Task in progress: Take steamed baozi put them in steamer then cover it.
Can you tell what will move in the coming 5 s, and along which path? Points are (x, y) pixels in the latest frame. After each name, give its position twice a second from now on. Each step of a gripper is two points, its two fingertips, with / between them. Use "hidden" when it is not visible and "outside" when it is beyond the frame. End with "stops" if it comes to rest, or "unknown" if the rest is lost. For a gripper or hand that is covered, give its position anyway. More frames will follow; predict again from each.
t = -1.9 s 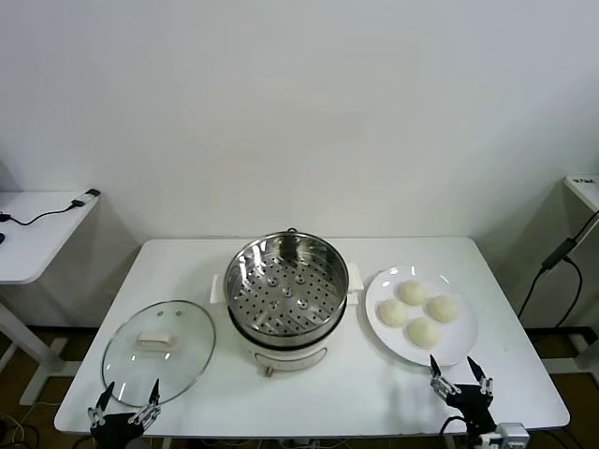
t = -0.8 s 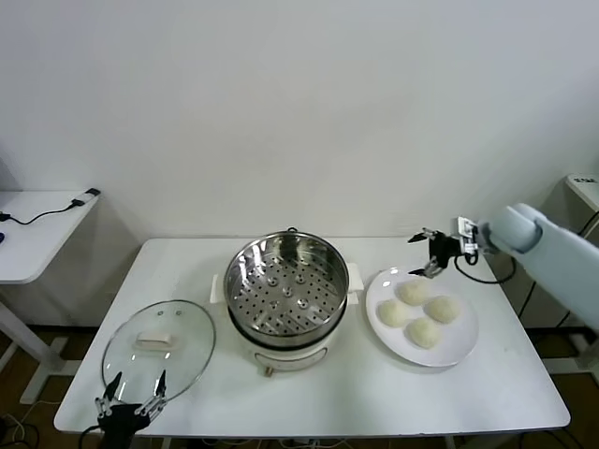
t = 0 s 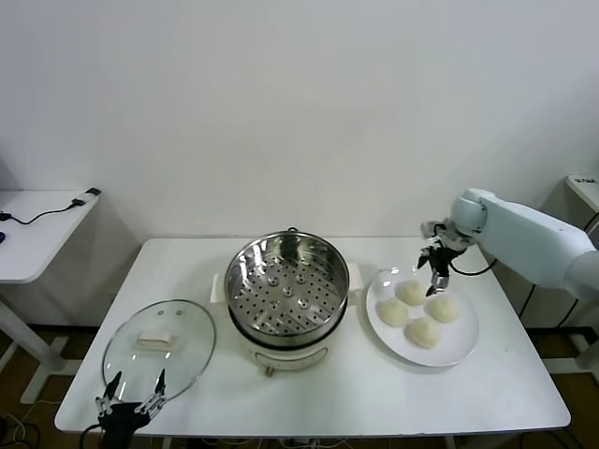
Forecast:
white baozi: (412, 293) (412, 293) (412, 289) (378, 240) (328, 237) (296, 255) (288, 264) stops
robot's right gripper: (421, 268)/(428, 296) (414, 275)/(419, 302) (414, 277)/(416, 296) (389, 229)/(396, 249) (302, 228)/(326, 243) (280, 246)/(306, 251) (275, 262)/(299, 265) (286, 229)/(321, 239) (394, 239)/(416, 268) (404, 282)/(412, 312) (395, 292)/(398, 319)

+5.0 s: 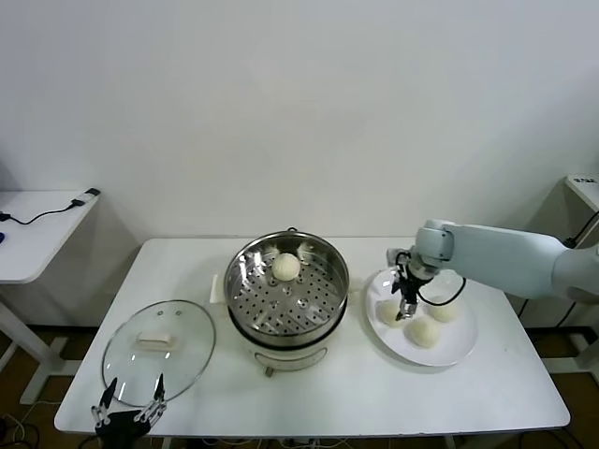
white baozi: (393, 312) (390, 305) (351, 282) (286, 261) (261, 279) (255, 291) stops
white baozi: (423, 332) (423, 332) (423, 332) (423, 332) (423, 332) (423, 332) (423, 332) (423, 332) (421, 327) (410, 301) (399, 274)
robot's left gripper: (117, 378)/(160, 374) (118, 377)/(162, 373) (119, 373)/(163, 370) (119, 369)/(164, 367) (120, 369)/(164, 367) (118, 370)/(163, 367) (116, 365)/(161, 362) (116, 371)/(161, 368) stops
robot's right gripper: (395, 292)/(398, 319) (392, 295)/(394, 311) (377, 233)/(380, 250) (284, 236)/(286, 255) (259, 270)/(261, 290) (254, 263)/(258, 295) (347, 233)/(357, 266) (426, 279)/(437, 311) (423, 309)/(432, 341) (423, 316)/(430, 343) (417, 292)/(425, 317)

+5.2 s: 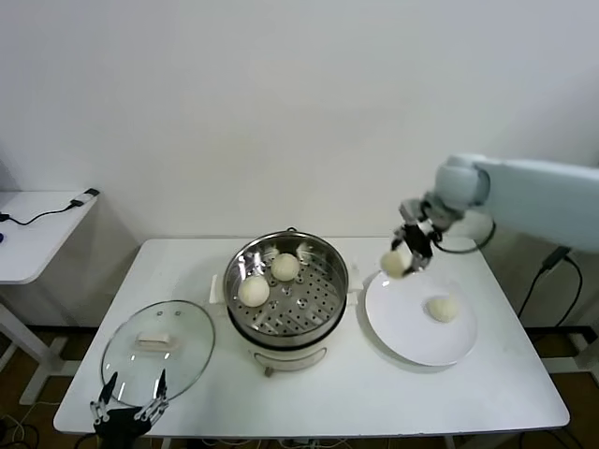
white baozi: (395, 264) (336, 291) (287, 315) (282, 318) stops
white baozi: (443, 309) (443, 309) (443, 309) (443, 309) (443, 309) (443, 309) (443, 309) (443, 308) (434, 304) (388, 294) (343, 283)
robot's right gripper: (393, 251)/(405, 275) (301, 270)/(331, 283) (273, 309)/(303, 310) (266, 314)/(305, 314) (355, 242)/(388, 262) (438, 261)/(457, 291) (448, 283)/(459, 313) (444, 293)/(452, 322) (444, 291)/(449, 315) (420, 249)/(426, 274) (342, 232)/(347, 261)

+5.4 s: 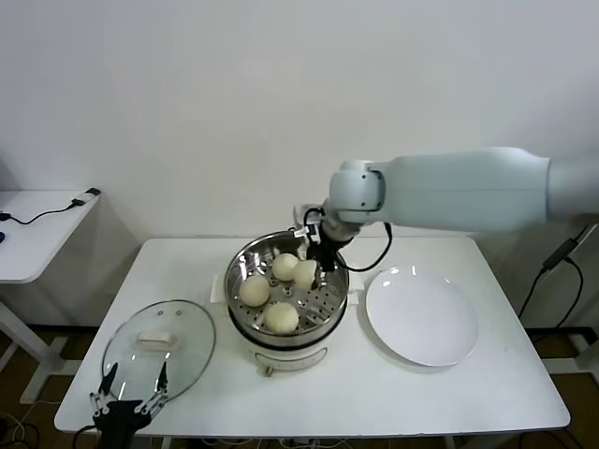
white baozi: (307, 275) (313, 283) stops
robot's left gripper: (117, 364)/(164, 362) (117, 365)/(163, 363) (115, 363)/(161, 362) (116, 355)/(162, 354) (116, 342)/(163, 341) (114, 334)/(161, 334) (112, 335)/(159, 337) (109, 335)/(155, 341) (119, 346)/(146, 360) (129, 337)/(144, 354) (138, 323)/(148, 342)
robot's right gripper: (312, 259)/(317, 288) (317, 270)/(321, 298) (310, 256)/(313, 290) (324, 155)/(307, 184) (403, 164)/(376, 181) (452, 240)/(420, 248) (477, 323)/(442, 327) (491, 336)/(454, 338) (489, 352)/(452, 351) (484, 352)/(447, 352) (486, 344)/(448, 345)

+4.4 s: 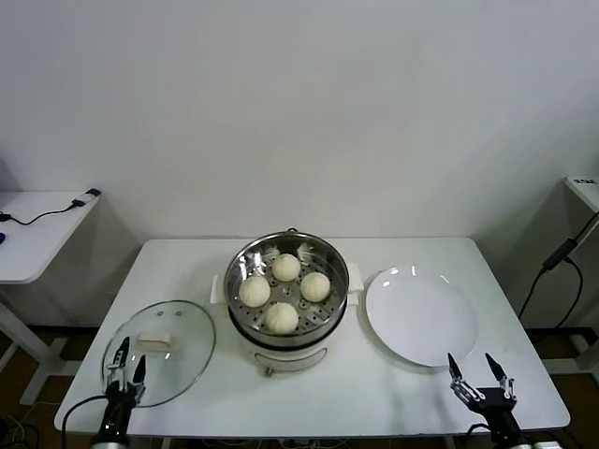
glass lid with white handle: (159, 354) (159, 354) (159, 354) (151, 330) (144, 306) (136, 283) (200, 278) (265, 274) (273, 278) (282, 282) (285, 284)
robot's left gripper: (127, 339)/(144, 356) (137, 326)/(148, 345) (145, 318)/(151, 331) (150, 330)/(150, 332) (120, 309)/(121, 311) (111, 255)/(113, 257) (182, 239)/(183, 242) (245, 241)/(246, 243) (275, 242)/(275, 245) (278, 252)/(279, 254) (274, 253)/(274, 256)
robot's right gripper: (484, 353)/(447, 353) (485, 346)/(448, 346) (489, 341)/(452, 342) (489, 342)/(452, 343) (486, 342)/(449, 344) (480, 338)/(442, 342) (476, 337)/(438, 343) (481, 337)/(443, 343) (484, 341)/(446, 346) (487, 340)/(449, 345) (484, 345)/(446, 349)

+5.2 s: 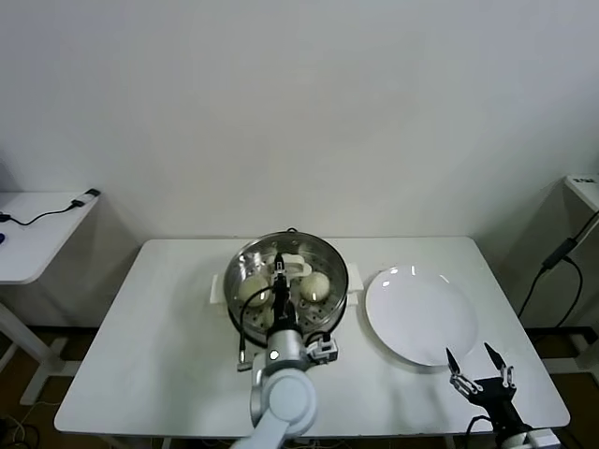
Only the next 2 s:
robot's left gripper: (276, 254)/(277, 260) (267, 250)/(274, 272) (207, 250)/(238, 273) (140, 305)/(182, 311) (117, 331)/(158, 330)
robot's right gripper: (484, 344)/(446, 348) (483, 342)/(445, 347) (477, 332)/(439, 336) (472, 336)/(435, 336) (471, 341)/(435, 340)

